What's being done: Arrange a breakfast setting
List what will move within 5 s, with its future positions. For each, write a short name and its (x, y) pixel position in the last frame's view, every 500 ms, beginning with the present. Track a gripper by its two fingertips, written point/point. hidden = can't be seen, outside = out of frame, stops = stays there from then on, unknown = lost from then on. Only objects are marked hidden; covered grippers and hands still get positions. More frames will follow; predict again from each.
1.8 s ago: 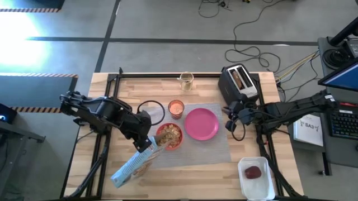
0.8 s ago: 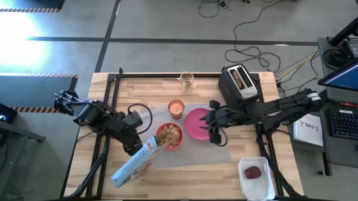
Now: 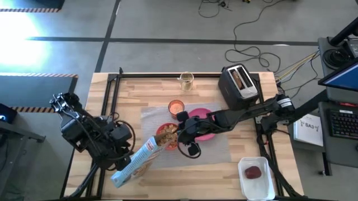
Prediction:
robot's right gripper: (175, 141)/(173, 134) (170, 147)/(168, 141) (166, 150)/(163, 144) (163, 149)/(162, 147) (160, 147)/(160, 147) (160, 150)/(160, 150) (166, 149)/(165, 147) (167, 150)/(164, 144) (169, 146)/(166, 140) (166, 149)/(163, 144) (158, 151)/(157, 149)

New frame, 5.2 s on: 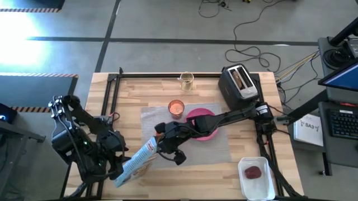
light blue cereal box: (138, 162) (146, 160) (144, 163) (142, 167) stops
robot's left gripper: (129, 151)/(131, 158) (132, 148)/(134, 156) (132, 148)/(134, 155) (131, 149)/(133, 157) (133, 146)/(135, 154) (139, 133)/(142, 140) (135, 116)/(140, 122) (126, 121)/(130, 124) (113, 137)/(118, 141) (109, 159)/(114, 163) (100, 177)/(104, 181)
robot's right gripper: (157, 151)/(157, 151) (160, 149)/(160, 149) (161, 157)/(161, 157) (159, 158)/(159, 158) (165, 154)/(163, 150) (190, 150)/(187, 144) (190, 129)/(189, 125) (195, 124)/(194, 120) (188, 134)/(187, 130) (184, 133)/(183, 130) (178, 135)/(176, 131)

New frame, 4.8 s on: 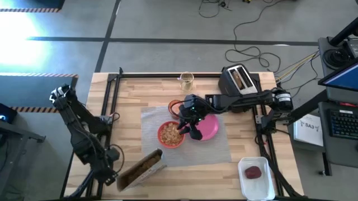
robot's left gripper: (103, 174)/(107, 179) (101, 184)/(106, 189) (96, 181)/(100, 186) (98, 180)/(102, 185) (99, 180)/(102, 186) (97, 181)/(101, 186) (97, 181)/(101, 186) (97, 181)/(101, 186) (97, 179)/(101, 185) (98, 178)/(102, 184) (100, 177)/(104, 182)
robot's right gripper: (179, 134)/(177, 130) (177, 137)/(174, 131) (170, 147)/(167, 140) (167, 153)/(163, 146) (167, 156)/(164, 150) (163, 154)/(160, 147) (165, 159)/(161, 151) (162, 158)/(156, 145) (164, 166)/(157, 153) (155, 169)/(148, 157) (153, 167)/(152, 164)

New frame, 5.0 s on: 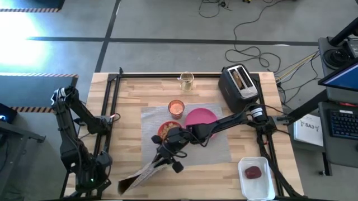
light blue cereal box: (142, 174) (143, 173) (136, 166) (128, 132) (128, 102) (129, 87) (126, 82) (126, 79) (126, 83) stops
robot's left gripper: (100, 177)/(104, 182) (101, 177)/(104, 183) (95, 177)/(99, 183) (88, 182)/(92, 188) (96, 183)/(99, 189) (119, 173)/(121, 179) (126, 168)/(128, 175) (128, 165)/(131, 172) (128, 165)/(131, 171) (129, 164)/(132, 171) (145, 146)/(149, 152)
robot's right gripper: (153, 167)/(152, 164) (154, 166)/(153, 166) (147, 156)/(147, 156) (141, 129)/(141, 129) (142, 90)/(142, 90) (139, 83)/(139, 83) (134, 75)/(134, 75) (135, 76)/(135, 76) (134, 81)/(135, 79) (139, 85)/(141, 79) (154, 89)/(155, 82)

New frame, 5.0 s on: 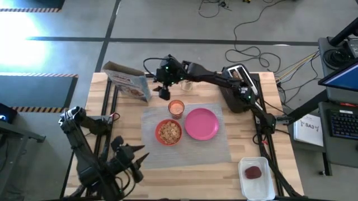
light blue cereal box: (128, 82) (128, 82) (128, 82) (128, 82) (128, 82) (127, 83) (127, 85) (127, 87) (124, 91) (123, 95) (125, 98)
robot's left gripper: (145, 146)/(149, 152) (155, 118)/(159, 124) (139, 78)/(145, 83) (141, 70)/(146, 75) (143, 74)/(148, 79) (141, 76)/(146, 81) (141, 82)/(141, 82) (140, 87)/(140, 87) (130, 102)/(130, 102) (128, 103)/(128, 103) (130, 109)/(130, 109)
robot's right gripper: (154, 89)/(155, 82) (171, 88)/(171, 81) (179, 88)/(179, 82) (183, 92)/(183, 86) (182, 93)/(182, 86) (182, 93)/(182, 86) (181, 92)/(181, 86) stops

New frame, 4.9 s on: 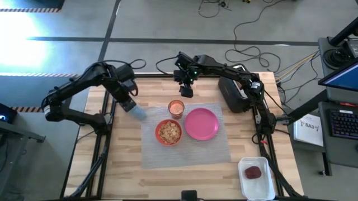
light blue cereal box: (125, 98) (126, 100) (127, 101) (127, 98) (124, 95) (122, 90) (122, 88) stops
robot's left gripper: (131, 107)/(131, 107) (126, 113)/(126, 113) (128, 112)/(128, 112) (130, 106)/(130, 106) (124, 101)/(124, 101) (122, 92)/(122, 92) (127, 94)/(127, 94) (127, 91)/(128, 93) (129, 84)/(131, 86) (149, 103)/(152, 105) (157, 99)/(160, 101)
robot's right gripper: (180, 91)/(180, 85) (178, 90)/(177, 83) (176, 82)/(176, 75) stops

